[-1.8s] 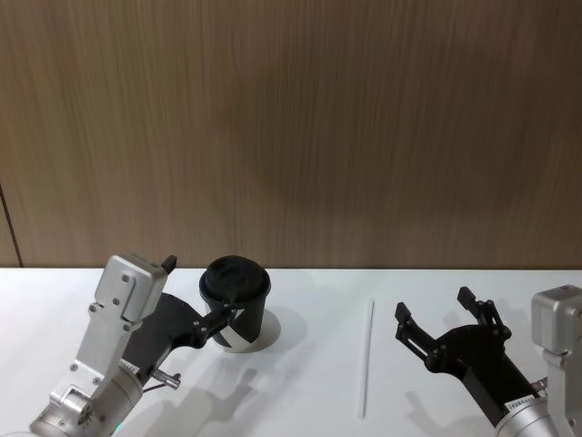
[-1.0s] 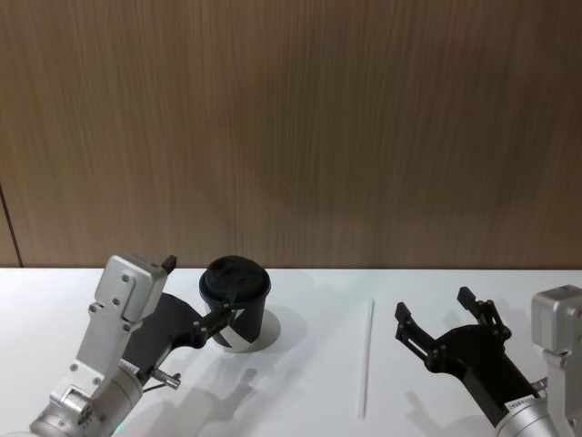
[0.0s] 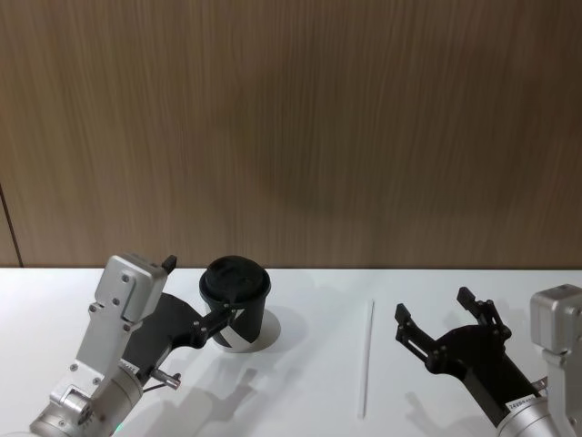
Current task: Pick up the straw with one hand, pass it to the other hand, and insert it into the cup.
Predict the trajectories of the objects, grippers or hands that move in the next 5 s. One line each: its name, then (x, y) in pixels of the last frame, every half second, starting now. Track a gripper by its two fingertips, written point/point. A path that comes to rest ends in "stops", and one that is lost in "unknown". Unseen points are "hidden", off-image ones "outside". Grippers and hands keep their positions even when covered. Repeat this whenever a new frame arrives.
robot's right gripper: (403, 307)/(463, 291) (388, 323)/(446, 297) (365, 347)/(419, 316) (352, 356)/(406, 335) (338, 374)/(390, 346) (333, 391)/(383, 360) (339, 390)/(390, 363) (340, 387)/(391, 361) (337, 386)/(388, 365) (337, 389)/(388, 370) (339, 398)/(388, 376)

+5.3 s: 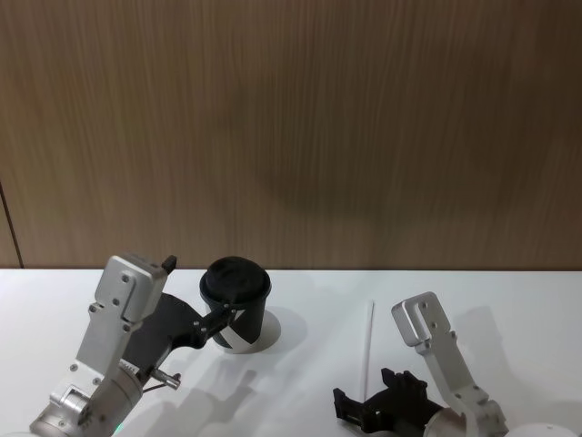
white straw: (366, 359) (366, 359) (366, 359) (366, 359) (366, 359) (367, 359) (366, 360) (360, 359) (346, 356) (341, 353) (349, 333)
robot's right gripper: (341, 399)/(386, 379) (344, 401)/(385, 382) (346, 401)/(383, 384) (349, 401)/(381, 386) (352, 400)/(379, 387) (355, 399)/(376, 388) (357, 398)/(374, 390) (360, 397)/(372, 391) (363, 396)/(371, 392) (366, 391)/(370, 389) (379, 375)/(381, 374)

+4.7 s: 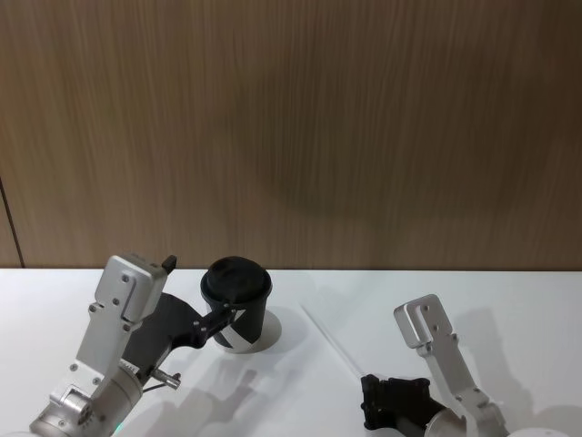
white straw: (342, 351) (353, 321) (365, 291) (370, 261) (364, 250) (353, 248) (347, 247) stops
robot's left gripper: (174, 258)/(232, 289) (174, 258)/(232, 289) (174, 258)/(232, 289) (174, 258)/(232, 289) (174, 258)/(232, 289) (174, 258)/(232, 289) (174, 258)/(232, 289) (196, 246)/(252, 278) (227, 239)/(281, 263) (240, 250)/(288, 259) (254, 265)/(293, 262)
robot's right gripper: (368, 387)/(371, 386) (387, 361)/(389, 360) (399, 326)/(401, 325) (409, 296)/(411, 295) (407, 289)/(409, 287) (398, 289)/(400, 287) (391, 288)/(393, 286) stops

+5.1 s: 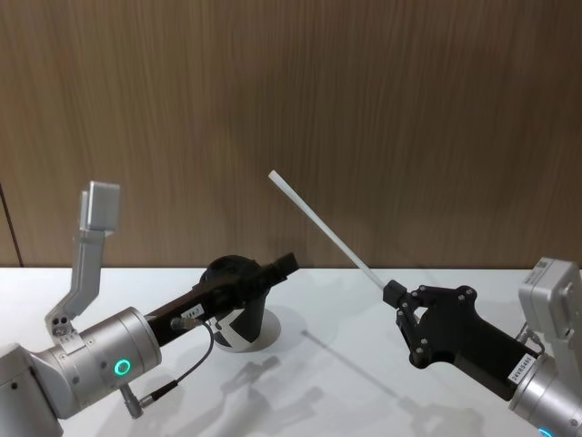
white straw: (344, 246) (344, 246) (344, 246) (344, 246) (344, 246) (343, 246) (342, 246) (341, 246) (341, 246) (335, 245) (329, 244)
robot's left gripper: (257, 264)/(293, 259) (265, 245)/(294, 233) (283, 231)/(310, 216) (298, 224)/(326, 208) (306, 220)/(335, 204) (311, 216)/(333, 204) (317, 213)/(324, 209) (317, 213)/(319, 212) (317, 213)/(319, 212) (316, 213)/(317, 212) (312, 212)/(313, 212)
robot's right gripper: (388, 288)/(390, 286) (388, 288)/(390, 286) (388, 288)/(390, 286) (388, 288)/(390, 286) (388, 288)/(390, 286) (388, 288)/(390, 286) (388, 288)/(390, 286) (388, 288)/(390, 286) (388, 288)/(390, 286) (382, 290)/(392, 280) (369, 300)/(400, 268)

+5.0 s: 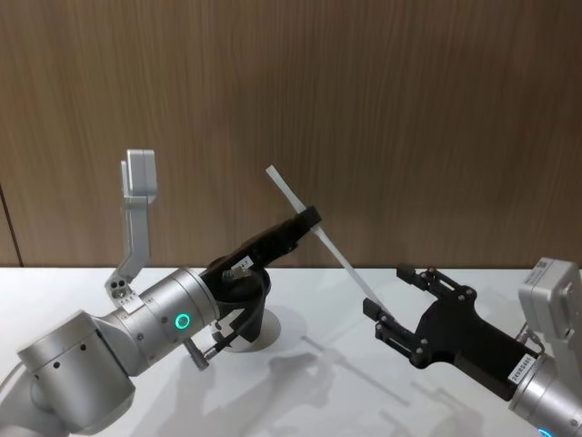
white straw: (329, 244) (306, 239) (273, 220) (240, 192) (232, 191) (233, 198) (232, 198) (234, 199) (237, 200) (240, 201) (242, 203)
robot's left gripper: (312, 212)/(313, 212) (293, 205)/(295, 205) (265, 188)/(268, 188) (237, 161)/(240, 161) (231, 160)/(234, 161) (233, 169)/(235, 169) (232, 168)/(234, 170) (235, 168)/(238, 169) (238, 167)/(240, 168) (240, 171)/(243, 172) (244, 175)/(246, 176)
robot's right gripper: (369, 300)/(400, 268) (362, 310)/(409, 261) stops

